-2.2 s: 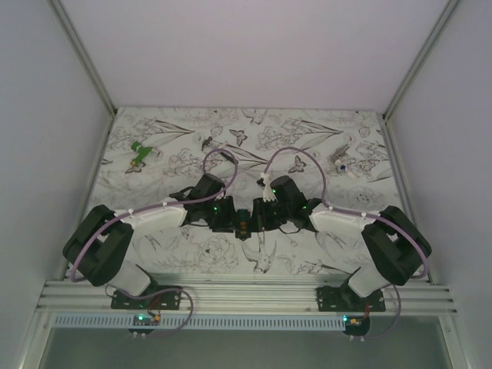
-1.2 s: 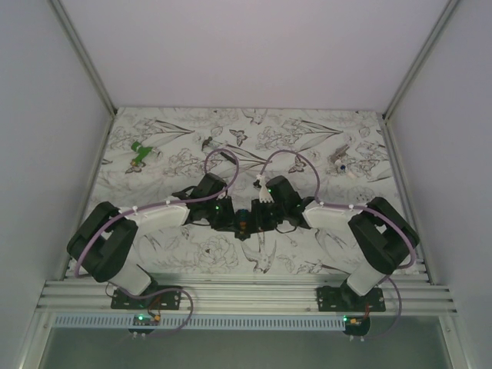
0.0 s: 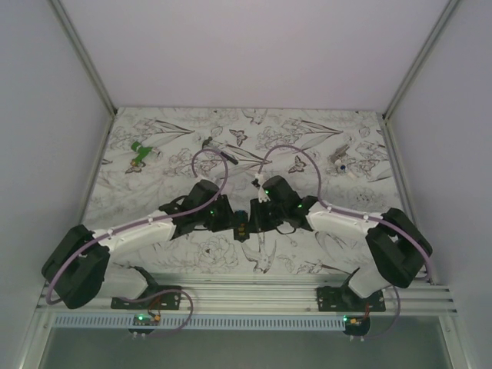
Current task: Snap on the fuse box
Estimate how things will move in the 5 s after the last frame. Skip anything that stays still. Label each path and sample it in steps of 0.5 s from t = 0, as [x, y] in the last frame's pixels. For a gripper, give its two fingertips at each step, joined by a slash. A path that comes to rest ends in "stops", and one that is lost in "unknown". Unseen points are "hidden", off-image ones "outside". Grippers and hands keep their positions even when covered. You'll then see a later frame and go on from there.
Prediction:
black fuse box base: [241, 226] [241, 226] [240, 226] [239, 226] [238, 227] [237, 227] [237, 228] [237, 228] [235, 228] [231, 228] [231, 228]
robot's left gripper: [234, 226]/[240, 224] [234, 233]/[240, 231] [236, 233]/[240, 232] [237, 234]/[240, 233] [237, 234]/[240, 233] [230, 236]/[236, 233] [229, 236]/[235, 233] [232, 234]/[236, 233] [234, 234]/[237, 232] [234, 220]/[240, 220] [235, 229]/[238, 230]
robot's right gripper: [247, 230]/[251, 229] [242, 231]/[246, 230] [243, 232]/[246, 232] [242, 231]/[245, 230] [242, 229]/[244, 229] [243, 228]/[247, 227] [240, 232]/[244, 232] [240, 235]/[242, 235] [241, 232]/[243, 232] [257, 205]/[267, 202] [276, 206]/[295, 203]

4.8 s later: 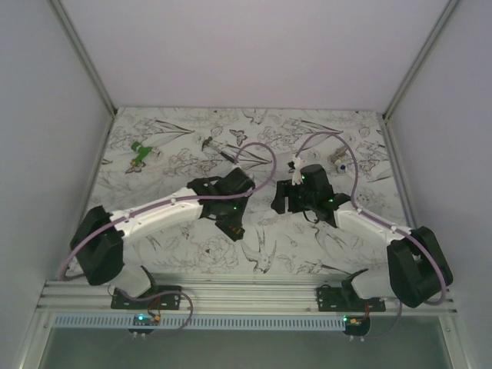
robot's right gripper: [272, 205]/[289, 202] [276, 205]/[297, 202] stops

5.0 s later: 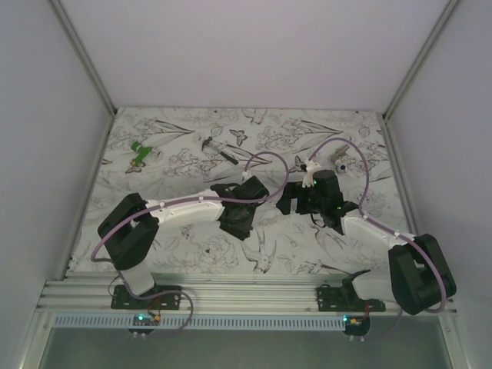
robot's left gripper: [245, 229]/[247, 229] [240, 229]/[243, 231] [243, 231]/[244, 232] [235, 241]/[235, 241] [227, 242]/[228, 242] [243, 230]/[245, 231] [244, 233]/[244, 233] [243, 234]/[243, 234] [241, 234]/[241, 234] [241, 233]/[242, 233] [242, 214]/[249, 217]

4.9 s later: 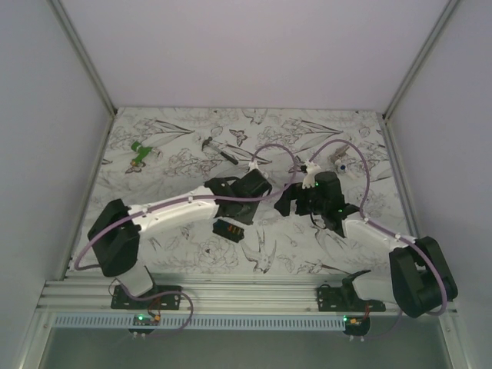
black fuse box base: [228, 231] [228, 231] [228, 231] [228, 231] [228, 230] [227, 227] [225, 222] [225, 222] [225, 222] [224, 216] [224, 215]
clear plastic fuse box cover: hidden [225, 191] [225, 191] [224, 194] [216, 190] [202, 194] [204, 200] [198, 200] [192, 203] [194, 205] [209, 209]
robot's left gripper: [244, 217]/[249, 219] [203, 216]/[226, 218] [203, 203]/[229, 203] [221, 194]/[234, 196] [218, 188]/[228, 189] [204, 195]/[215, 195] [209, 203]/[220, 205] [207, 207]/[217, 211] [193, 205]/[204, 206] [195, 207]/[206, 208] [207, 211]/[218, 214]
robot's right gripper: [275, 205]/[295, 201] [261, 207]/[281, 201] [247, 204]/[268, 198] [253, 210]/[273, 202] [239, 235]/[256, 219] [238, 232]/[255, 215] [250, 203]/[270, 193] [260, 211]/[279, 200] [232, 232]/[247, 215] [237, 217]/[255, 202] [249, 204]/[269, 193]

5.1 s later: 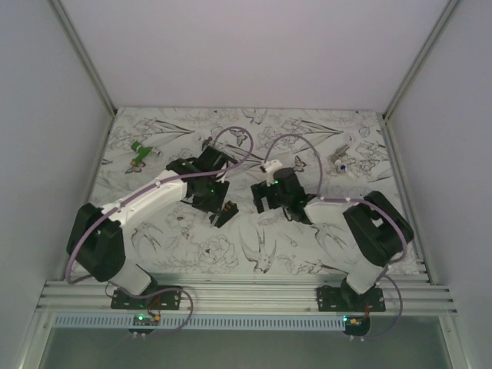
black fuse box base: [224, 214] [224, 215] [224, 215] [224, 215] [224, 215] [224, 215] [224, 215] [224, 214] [224, 215] [229, 217] [247, 223]
clear plastic fuse box cover: [211, 210] [222, 214] [223, 214] [223, 214] [223, 214] [224, 214] [224, 214] [224, 214] [224, 214] [229, 216] [247, 223]
robot's left gripper: [209, 211]/[219, 214] [219, 209]/[227, 215] [224, 203]/[231, 210] [220, 207]/[228, 214] [219, 208]/[228, 216] [210, 206]/[227, 217] [202, 210]/[218, 212] [203, 211]/[214, 211] [208, 212]/[217, 211] [222, 210]/[227, 210] [243, 220]/[248, 219]
robot's right gripper: [254, 201]/[275, 191] [267, 205]/[288, 195] [267, 205]/[288, 195] [267, 206]/[287, 196] [266, 206]/[287, 196] [262, 208]/[282, 198] [245, 203]/[263, 192] [234, 201]/[250, 191] [231, 204]/[237, 200] [232, 201]/[234, 201] [243, 209]/[250, 206]

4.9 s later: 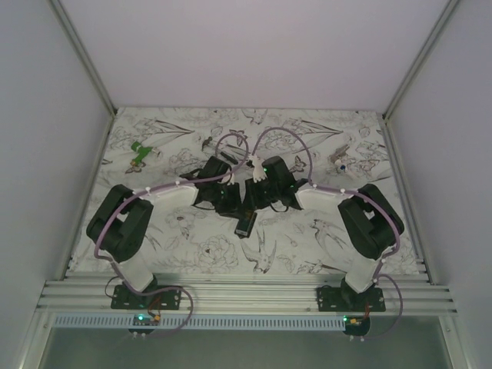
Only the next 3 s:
robot's left gripper: [241, 218]/[245, 217] [238, 220]/[245, 218] [246, 219]/[248, 219] [243, 221]/[246, 220] [183, 200]/[208, 192] [133, 201]/[159, 192] [150, 193]/[176, 191]
robot's right gripper: [242, 207]/[247, 205] [253, 206]/[264, 202] [253, 219]/[258, 218] [248, 211]/[254, 210] [293, 180]/[318, 178] [328, 183]/[354, 186] [329, 180]/[354, 182]

